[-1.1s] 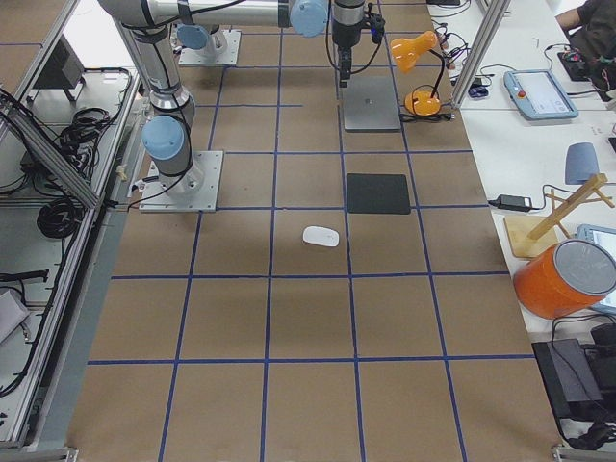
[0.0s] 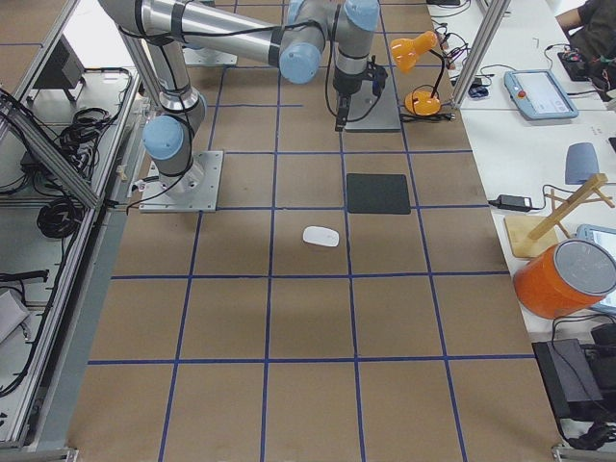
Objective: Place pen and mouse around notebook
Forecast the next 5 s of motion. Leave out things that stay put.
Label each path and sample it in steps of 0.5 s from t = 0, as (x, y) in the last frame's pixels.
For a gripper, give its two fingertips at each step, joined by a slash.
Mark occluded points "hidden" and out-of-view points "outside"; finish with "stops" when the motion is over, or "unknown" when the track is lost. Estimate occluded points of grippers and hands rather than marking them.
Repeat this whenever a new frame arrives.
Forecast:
white computer mouse: (321, 236) (321, 236) (321, 236) (321, 236) (321, 236) (326, 232) (341, 222) (358, 207) (373, 187) (378, 187) (379, 187)
pink pen: hidden hidden (309, 18) (309, 18) (309, 18) (310, 18) (311, 15) (314, 14) (314, 30) (312, 55) (310, 80)
robot's left gripper: outside outside/(320, 3) (312, 0)/(313, 11) (310, 12)/(308, 22) (309, 16)/(308, 25) (309, 21)/(309, 23) (311, 19)/(311, 21) (313, 14)/(314, 16) (320, 26)/(322, 28) (318, 55)/(322, 56) (307, 87)/(311, 88)
robot's right gripper: (341, 112)/(338, 132) (339, 184)/(337, 207) (329, 220)/(327, 243) (320, 225)/(318, 247) (319, 225)/(317, 248) (319, 227)/(317, 248) (327, 229)/(326, 244) (356, 198)/(357, 212) (376, 176)/(377, 189) (378, 179)/(380, 193) (375, 172)/(377, 192)

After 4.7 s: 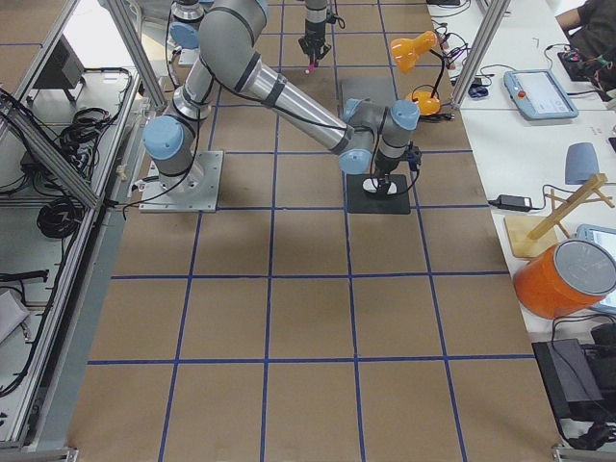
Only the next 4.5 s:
pink pen: (312, 64) (309, 88) (307, 104) stops
robot's left gripper: (312, 67)/(316, 68) (307, 94)/(311, 95) (307, 101)/(313, 102) (303, 79)/(320, 85) (310, 17)/(319, 30) outside outside stops
robot's right gripper: (376, 177)/(378, 195) (375, 165)/(377, 185) (364, 127)/(367, 147) (355, 93)/(356, 112) (344, 71)/(345, 90) stops

